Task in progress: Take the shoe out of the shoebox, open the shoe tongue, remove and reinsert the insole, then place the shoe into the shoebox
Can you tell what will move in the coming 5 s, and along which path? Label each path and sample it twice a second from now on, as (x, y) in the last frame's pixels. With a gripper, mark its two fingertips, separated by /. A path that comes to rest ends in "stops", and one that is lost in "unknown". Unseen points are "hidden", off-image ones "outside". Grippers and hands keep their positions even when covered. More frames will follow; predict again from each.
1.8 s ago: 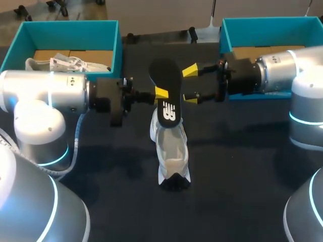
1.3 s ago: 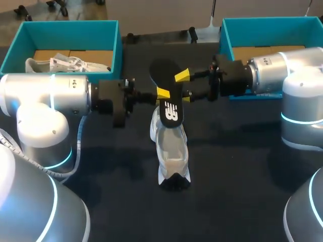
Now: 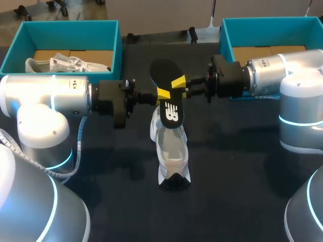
black insole with white logo: (168, 92) (168, 92) (168, 92) (168, 91) (167, 95) (167, 98) (167, 101) stops
robot's left gripper: (169, 96)/(169, 97) (169, 96)/(169, 97) (169, 96)/(169, 97) (169, 95)/(169, 98) (153, 86)/(147, 103) (135, 78)/(121, 96) (145, 59)/(126, 79) (166, 50)/(138, 66) (180, 48)/(149, 57) (186, 48)/(154, 53) (168, 53)/(138, 64)
robot's right gripper: (172, 87)/(172, 91) (171, 86)/(172, 89) (171, 87)/(171, 89) (171, 88)/(171, 89) (172, 92)/(172, 92) (170, 96)/(170, 97) (170, 99)/(170, 100) stops

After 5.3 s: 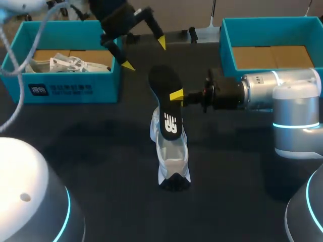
robot's left gripper: (162, 49)/(136, 68) (152, 57)/(130, 78) (141, 55)/(128, 81) (137, 60)/(130, 87) (142, 71)/(139, 96) (152, 82)/(152, 103) (159, 83)/(160, 98) (166, 85)/(166, 93) (167, 87)/(167, 90) (167, 91)/(167, 92) (164, 93)/(164, 94)
robot's right gripper: (170, 99)/(170, 99) (170, 99)/(170, 99) (170, 99)/(170, 99) (170, 99)/(170, 99) (170, 99)/(170, 99) (170, 99)/(170, 99) (170, 99)/(170, 99) (170, 99)/(170, 100) (170, 99)/(170, 100) (170, 99)/(170, 100) (179, 89)/(180, 95)

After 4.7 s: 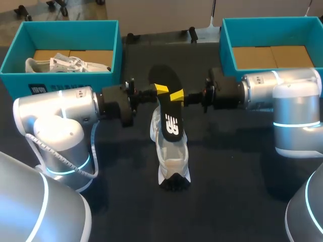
black insole with white logo: (168, 102) (159, 108) (148, 111) (140, 126) (138, 139) (142, 159) (143, 173) (148, 171) (148, 171) (152, 167) (161, 163)
robot's left gripper: (168, 90)/(167, 92) (160, 95)/(160, 96) (147, 99)/(147, 101) (145, 115)/(145, 117) (144, 123)/(144, 125) (149, 144)/(148, 146) (150, 159)/(150, 161) (152, 161)/(152, 163) (153, 162)/(153, 164) (156, 159)/(156, 161) (166, 156)/(166, 158)
robot's right gripper: (170, 99)/(171, 100) (189, 82)/(193, 88) (203, 76)/(210, 80) (206, 95)/(213, 87) (211, 108)/(215, 93) (216, 134)/(217, 113) (217, 150)/(216, 127) (204, 158)/(203, 136) (200, 161)/(199, 137) (198, 162)/(196, 138) (198, 162)/(196, 138)

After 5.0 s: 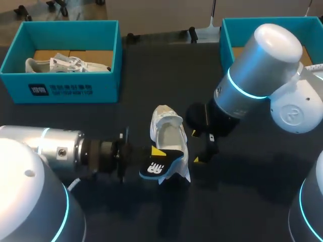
black insole with white logo: (161, 163) (167, 159) (169, 157) (168, 156) (170, 155) (173, 154) (175, 153) (175, 154) (175, 153) (173, 148) (173, 146)
robot's left gripper: (166, 156)/(166, 158) (173, 154)/(173, 156) (174, 154)/(174, 155) (172, 153)/(172, 155) (173, 151)/(173, 153) (173, 152)/(173, 153) (174, 150)/(174, 151) (174, 143)/(175, 156) (177, 150)/(177, 156) (174, 151)/(174, 152) (175, 148)/(175, 152)

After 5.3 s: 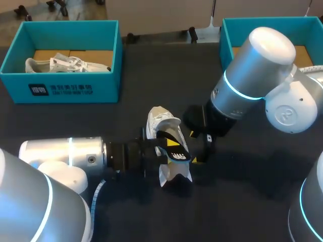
black insole with white logo: (174, 147) (172, 143) (171, 143) stops
robot's left gripper: (178, 145)/(178, 155) (179, 148)/(179, 150) (177, 146)/(177, 147) (180, 147)/(180, 150) (177, 148)/(177, 150) (180, 143)/(180, 153) (176, 151)/(176, 152) (179, 148)/(179, 151) (175, 145)/(173, 158) (173, 144)/(170, 157) (165, 148)/(159, 161)
robot's right gripper: (196, 162)/(193, 139) (196, 162)/(193, 139) (196, 162)/(193, 139) (196, 162)/(193, 139) (196, 162)/(193, 139) (196, 162)/(193, 139) (196, 162)/(193, 139) (196, 162)/(193, 139) (196, 162)/(193, 139) (201, 158)/(199, 134) (224, 149)/(220, 126)

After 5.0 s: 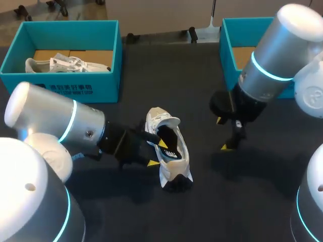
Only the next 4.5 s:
robot's left gripper: (165, 148)/(159, 161) (152, 145)/(142, 157) (138, 139)/(128, 145) (129, 132)/(128, 132) (141, 141)/(141, 141) (150, 140)/(150, 140) (160, 149)/(159, 149) (163, 156)/(163, 156) (164, 160)/(164, 160) (169, 156)/(168, 156)
robot's right gripper: (224, 149)/(220, 126) (240, 144)/(234, 121) (240, 145)/(234, 121) (242, 144)/(236, 121) (271, 137)/(265, 115) (275, 139)/(268, 116) stops

